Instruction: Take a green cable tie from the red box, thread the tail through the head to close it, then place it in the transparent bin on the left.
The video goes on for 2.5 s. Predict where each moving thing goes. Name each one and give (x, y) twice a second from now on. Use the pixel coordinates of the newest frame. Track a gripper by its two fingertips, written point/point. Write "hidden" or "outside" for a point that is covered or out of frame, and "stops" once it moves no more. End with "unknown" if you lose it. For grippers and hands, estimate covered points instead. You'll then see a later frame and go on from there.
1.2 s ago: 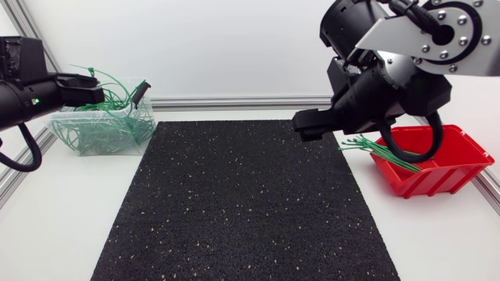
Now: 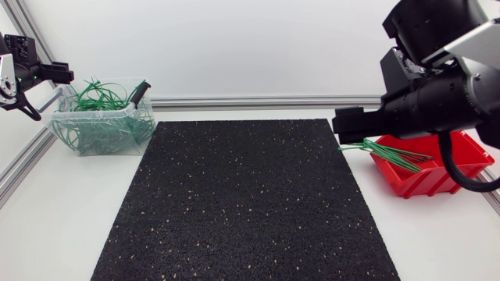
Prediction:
robot's left gripper: (30, 61)/(65, 65) (25, 46)/(73, 54) (21, 86)/(73, 93) (33, 121)/(85, 126) (42, 152)/(91, 155) (57, 175)/(103, 176)
robot's right gripper: (336, 134)/(383, 129) (378, 115)/(430, 113) (415, 125)/(471, 127) (423, 144)/(478, 148) (401, 161)/(449, 163) (390, 170)/(434, 169)

